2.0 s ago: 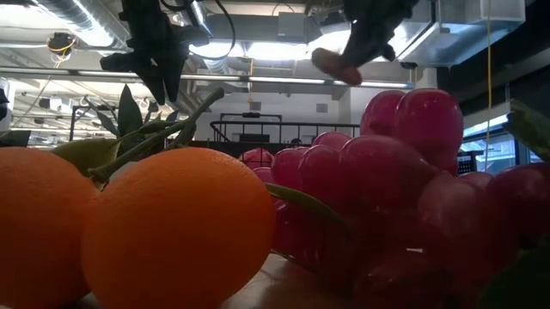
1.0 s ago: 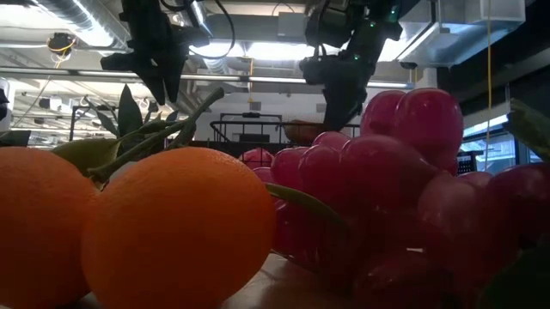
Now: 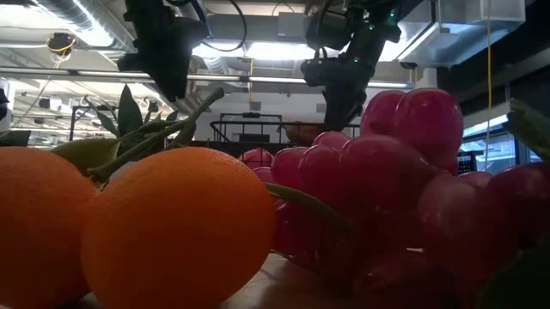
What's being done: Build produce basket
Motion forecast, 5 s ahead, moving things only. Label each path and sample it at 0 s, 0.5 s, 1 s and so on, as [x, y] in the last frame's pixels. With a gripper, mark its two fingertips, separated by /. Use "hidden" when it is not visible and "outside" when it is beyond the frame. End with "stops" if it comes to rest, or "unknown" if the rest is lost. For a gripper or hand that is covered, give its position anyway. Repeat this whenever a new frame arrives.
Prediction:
robot's left gripper: [177, 100]/[183, 97] [177, 100]/[183, 97] [173, 96]/[179, 93] [138, 90]/[144, 86] [105, 65]/[113, 57] [77, 21]/[81, 4] [55, 0]/outside outside stops
robot's right gripper: [324, 138]/[325, 140] [323, 137]/[327, 140] [326, 93]/[329, 100] [333, 39]/[333, 54] outside/[359, 25] outside outside outside outside outside outside

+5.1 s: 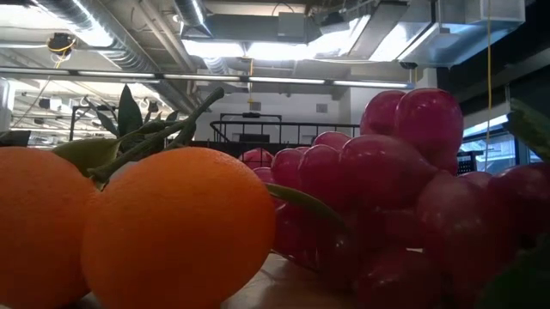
cluster of small oranges: hidden hidden hidden [333, 46] [315, 98] [308, 147] hidden hidden hidden hidden hidden
robot's left gripper: outside outside outside [94, 7]/outside [161, 41]/[164, 32] [184, 62]/[190, 56] [189, 67]/[195, 61] [189, 68]/[196, 62] [171, 91]/[180, 88] [151, 106]/[159, 105] [160, 137]/[168, 137]
robot's right gripper: outside outside outside [333, 17]/[333, 17] [314, 76]/[314, 76] [310, 126]/[310, 126] [308, 141]/[308, 141] [305, 138]/[307, 139] [307, 93]/[308, 96] [317, 56]/[314, 62] [325, 52]/[320, 58]

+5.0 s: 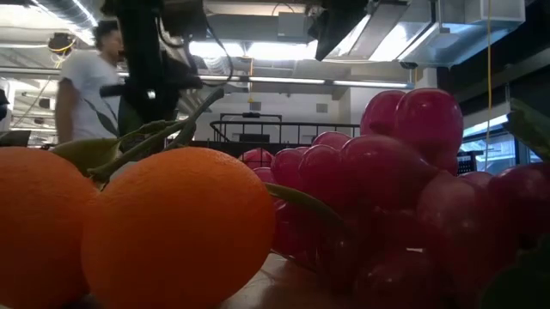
carrot with green leaves: hidden hidden hidden hidden hidden hidden hidden hidden [171, 133] [203, 80] [234, 47]
robot's left gripper: [160, 137]/[168, 137] [161, 159]/[167, 160] [165, 169]/[170, 169] [171, 169]/[176, 170] [167, 186]/[172, 188] [167, 184]/[171, 187] [168, 187]/[168, 187] [154, 162]/[154, 162] [158, 101]/[158, 101] [181, 31]/[181, 31] [216, 8]/[216, 8]
robot's right gripper: [325, 52]/[320, 58] [323, 56]/[320, 61] [321, 60]/[319, 66] [322, 61]/[319, 66] [322, 61]/[319, 66] [318, 60]/[316, 65] [318, 60]/[316, 65] [324, 54]/[321, 60] [331, 45]/[328, 50] stops

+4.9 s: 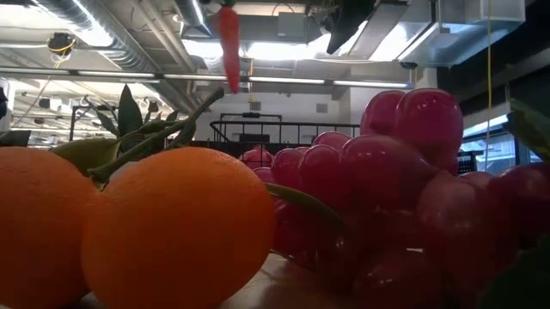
carrot with green leaves: [229, 38] [257, 82] [255, 99] [253, 117] [252, 132] stops
robot's left gripper: [211, 1]/[211, 1] [239, 49]/[239, 49] [235, 86]/[235, 86] [236, 91]/[236, 91] [236, 92]/[236, 92] [235, 92]/[236, 90] [231, 90]/[233, 87] [220, 65]/[221, 62] [205, 26]/[207, 22] [197, 2]/outside outside
robot's right gripper: [334, 46]/[331, 51] [333, 46]/[330, 51] [333, 46]/[330, 51] [333, 46]/[330, 51] [333, 46]/[330, 51] [333, 46]/[330, 51] [334, 45]/[330, 50] [342, 32]/[338, 38] [396, 3]/[390, 12] [472, 20]/[470, 30] [517, 100]/[524, 102]

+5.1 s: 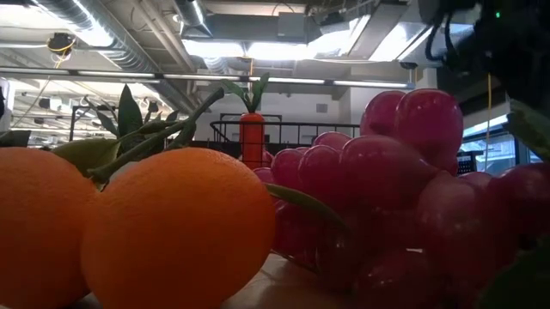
bunch of red grapes: hidden hidden hidden hidden hidden hidden [473, 156] [432, 119] [366, 71] [332, 87] [322, 115]
robot's right gripper: [526, 112]/[534, 113] [531, 165]/[544, 163] [507, 173]/[520, 171] [512, 184]/[524, 181] [524, 203]/[535, 199] [517, 203]/[518, 203] [461, 159]/[461, 159] [419, 93]/[419, 93] [352, 37]/[352, 37] [322, 62]/[322, 62] [319, 99]/[319, 99]

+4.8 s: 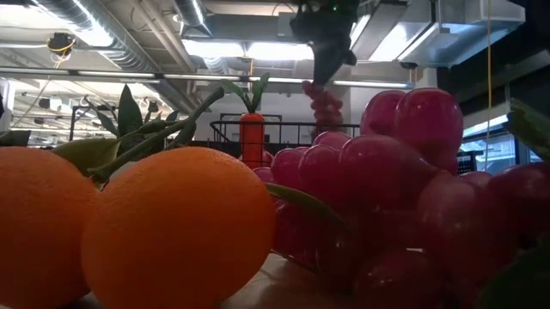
bunch of red grapes: [325, 111] [318, 121] [310, 131] [305, 138] [304, 143] stops
robot's left gripper: outside outside outside outside outside [168, 4]/outside [104, 8]/[109, 3] outside outside outside outside
robot's right gripper: [317, 87]/[317, 87] [323, 109]/[323, 109] [303, 115]/[303, 115] [299, 115]/[299, 115] [301, 117]/[303, 117] [303, 107]/[306, 107] [305, 53]/[307, 55] outside outside stops

